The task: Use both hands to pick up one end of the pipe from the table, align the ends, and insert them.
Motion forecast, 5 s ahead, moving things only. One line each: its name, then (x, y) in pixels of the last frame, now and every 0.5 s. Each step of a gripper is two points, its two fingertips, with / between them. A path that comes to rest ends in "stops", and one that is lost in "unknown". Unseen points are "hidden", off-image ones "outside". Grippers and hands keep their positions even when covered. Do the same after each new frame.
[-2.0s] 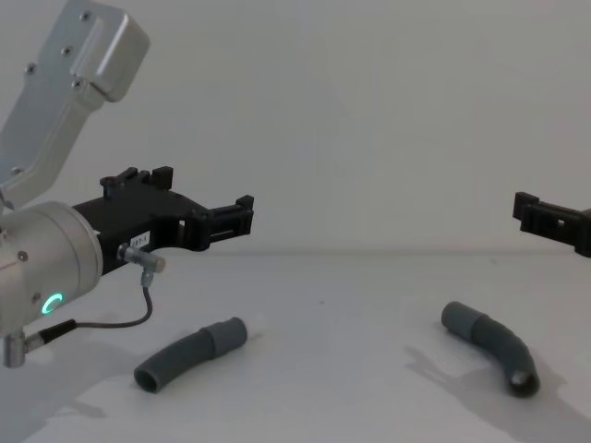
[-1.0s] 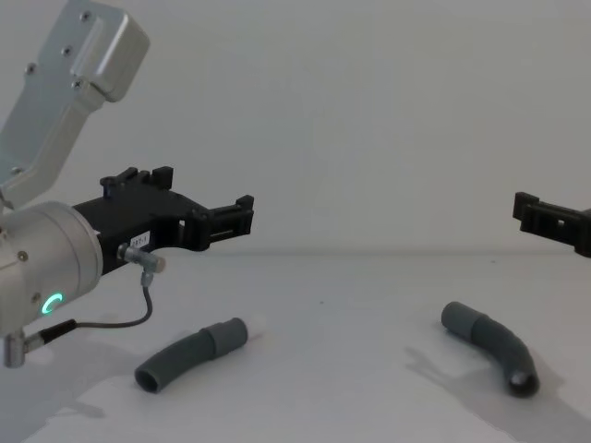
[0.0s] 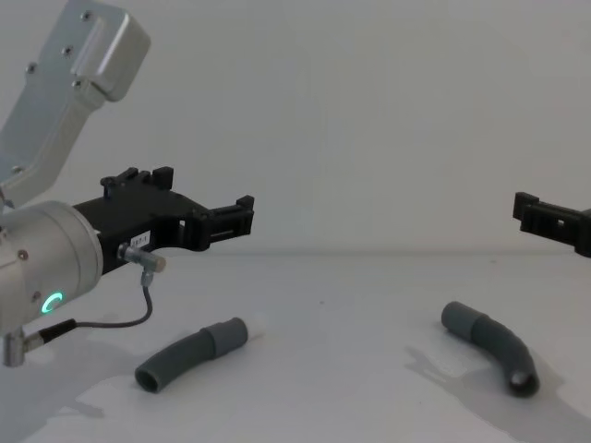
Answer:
robot's left gripper: (166, 173)/(243, 203) (166, 191)/(239, 221) (167, 215)/(233, 242) (166, 243)/(227, 272) (173, 265)/(229, 296) (180, 288)/(234, 319) (181, 296)/(235, 328) (189, 299)/(242, 332) (193, 308)/(246, 340) (195, 313)/(249, 345) (197, 329)/(251, 360)

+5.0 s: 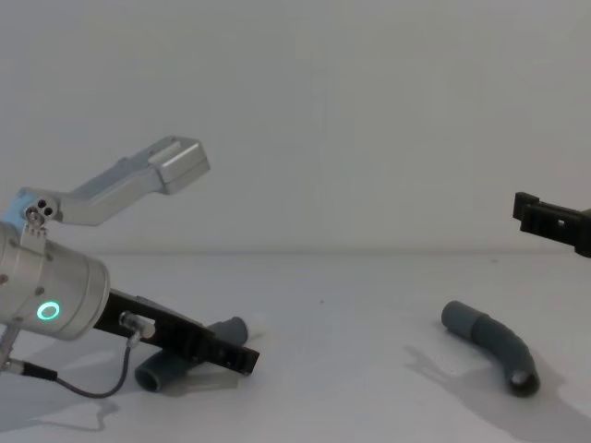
robot's left gripper: (197, 329)/(251, 360) (200, 331)/(244, 356) (201, 332)/(240, 353) (203, 333)/(236, 351) (205, 334)/(232, 350) (207, 336)/(229, 348) stops
robot's right gripper: (523, 212)/outside (523, 212)/outside (523, 212)/outside (523, 212)/outside (517, 206)/outside (500, 234)/(575, 209) (484, 268)/(553, 238) (476, 296)/(543, 266) (467, 322)/(533, 293) (463, 342)/(527, 313) (459, 356)/(522, 328)

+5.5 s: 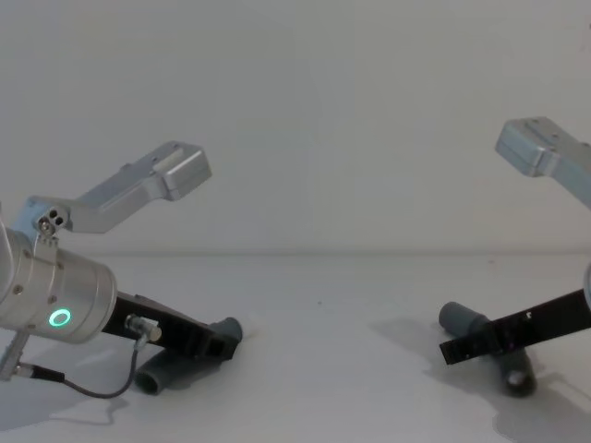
gray hose with white connector: (196, 350) (196, 350) (196, 350) (196, 350) (207, 329) (226, 304) (235, 297) (238, 302) (245, 309) (251, 310) (256, 310)
gray hose with gray socket: (494, 342) (491, 343) (489, 344) (486, 345) (477, 304) (482, 259) (512, 257) (533, 270) (528, 278) (517, 303) (508, 320)
robot's left gripper: (207, 336)/(228, 348) (207, 336)/(228, 348) (207, 336)/(228, 348) (207, 336)/(228, 348) (220, 319)/(239, 333) (245, 285)/(263, 303) (258, 281)/(273, 302) (265, 291)/(275, 316) (277, 299)/(282, 326) (284, 301)/(288, 329) (289, 301)/(292, 330)
robot's right gripper: (455, 362)/(520, 336) (461, 363)/(515, 343) (479, 357)/(500, 350) (480, 357)/(499, 350) (469, 321)/(487, 315) (471, 263)/(488, 256) (504, 267)/(517, 257) (532, 283)/(540, 269) (523, 294)/(526, 275) (514, 322)/(513, 301) (504, 341)/(502, 319)

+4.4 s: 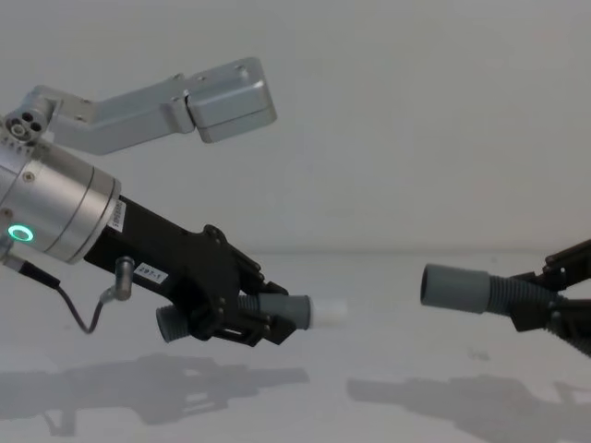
gray hose with white connector: (250, 310) (254, 311) (267, 308) (277, 305) (279, 302) (280, 297) (284, 295) (289, 295) (292, 295) stops
gray hose with gray socket: (519, 299) (510, 318) (503, 326) (498, 331) (498, 331) (499, 327) (498, 323) (496, 320) stops
robot's left gripper: (283, 301)/(288, 328) (287, 302)/(290, 330) (299, 299)/(302, 327) (311, 295)/(314, 324) (313, 293)/(316, 322) (313, 287)/(316, 315) (316, 284)/(319, 311) (321, 285)/(325, 313) (323, 289)/(327, 316) (326, 287)/(331, 314) (329, 283)/(334, 310)
robot's right gripper: (516, 318)/(515, 297) (506, 338)/(504, 316) (496, 349)/(494, 327) (488, 349)/(486, 328) (484, 349)/(484, 328) (485, 344)/(486, 324) (484, 336)/(485, 317) (481, 335)/(482, 317) stops

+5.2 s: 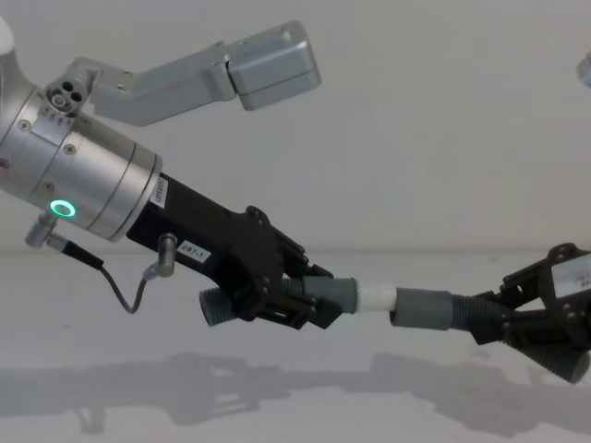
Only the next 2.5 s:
gray hose with white connector: (297, 294) (299, 295) (301, 295) (307, 297) (312, 299) (317, 301)
gray hose with gray socket: (492, 318) (491, 310) (490, 301) stops
robot's left gripper: (329, 285)/(334, 312) (328, 289)/(334, 316) (331, 282)/(337, 309) (336, 276)/(342, 303) (351, 286)/(355, 315) (351, 290)/(354, 319)
robot's right gripper: (475, 333)/(477, 315) (474, 320)/(477, 304) (474, 315)/(477, 299) stops

